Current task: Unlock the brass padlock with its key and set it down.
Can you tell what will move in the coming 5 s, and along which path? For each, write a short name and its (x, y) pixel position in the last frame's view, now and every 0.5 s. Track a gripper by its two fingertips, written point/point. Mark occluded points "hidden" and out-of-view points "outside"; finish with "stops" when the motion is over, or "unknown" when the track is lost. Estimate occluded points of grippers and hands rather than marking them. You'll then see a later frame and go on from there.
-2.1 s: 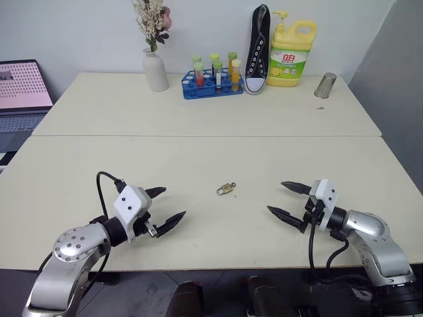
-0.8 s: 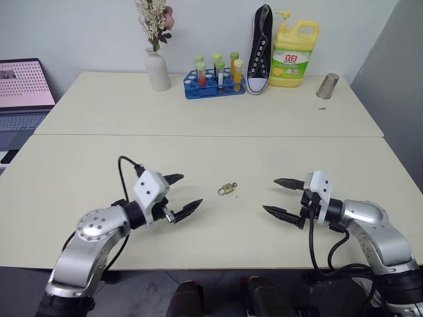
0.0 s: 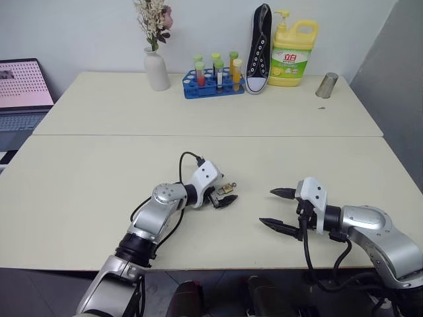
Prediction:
brass padlock: (225, 190) (225, 188) (224, 187) (238, 192) (238, 189) (237, 188) (239, 188) (239, 190) (238, 192) stops
small metal key: (233, 185) (233, 184) (232, 183) (249, 191) (249, 189) (248, 189) (249, 189) (250, 191) (249, 194) stops
left gripper: (224, 176)/(238, 196) (225, 178)/(235, 192) (226, 181)/(231, 189) (244, 186)/(245, 196) (245, 182)/(242, 192) (245, 182)/(240, 192) (246, 182)/(241, 192) (246, 184)/(241, 193) (245, 187)/(240, 196) stops
right gripper: (270, 192)/(258, 219) (269, 191)/(258, 218) (269, 191)/(258, 218) (277, 183)/(264, 209) (264, 182)/(254, 206) (253, 183)/(247, 200) (249, 187)/(247, 193) (247, 190)/(247, 192) (246, 192)/(246, 195) (245, 194)/(245, 196) (245, 191)/(242, 198)

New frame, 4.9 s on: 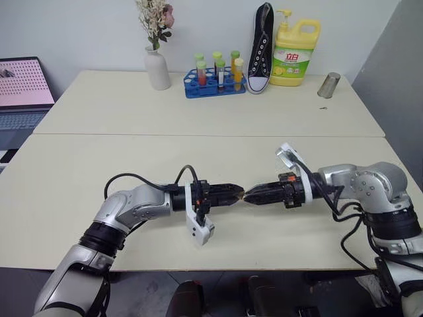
brass padlock: (237, 195) (239, 189) (239, 188) (239, 187) (239, 183) (240, 179) stops
left gripper: (244, 190)/(239, 199) (246, 183)/(241, 193) (245, 182)/(241, 193) (245, 182)/(241, 193) (243, 180)/(240, 198) (236, 176)/(236, 197) (226, 168)/(226, 170) (232, 177)/(232, 179) (234, 183)/(234, 185) (235, 180)/(236, 183) (236, 173)/(237, 176)
right gripper: (245, 194)/(243, 199) (245, 176)/(239, 196) (239, 178)/(237, 193) (239, 183)/(238, 190) (240, 180)/(238, 187) (240, 176)/(238, 183) stops

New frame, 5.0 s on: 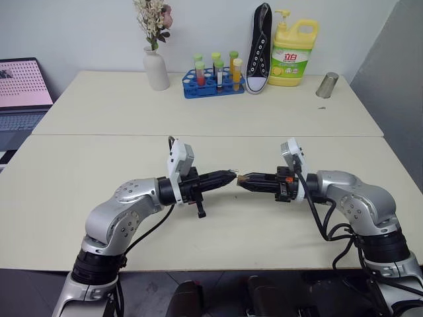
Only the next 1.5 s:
brass padlock: (239, 177) (238, 178) (241, 192) (238, 198)
left gripper: (236, 173)/(237, 176) (229, 169)/(230, 172) (211, 189)/(212, 221) (215, 191)/(215, 227)
right gripper: (239, 176)/(237, 183) (239, 178)/(237, 185) (242, 190)/(241, 197) (242, 196)/(239, 204)

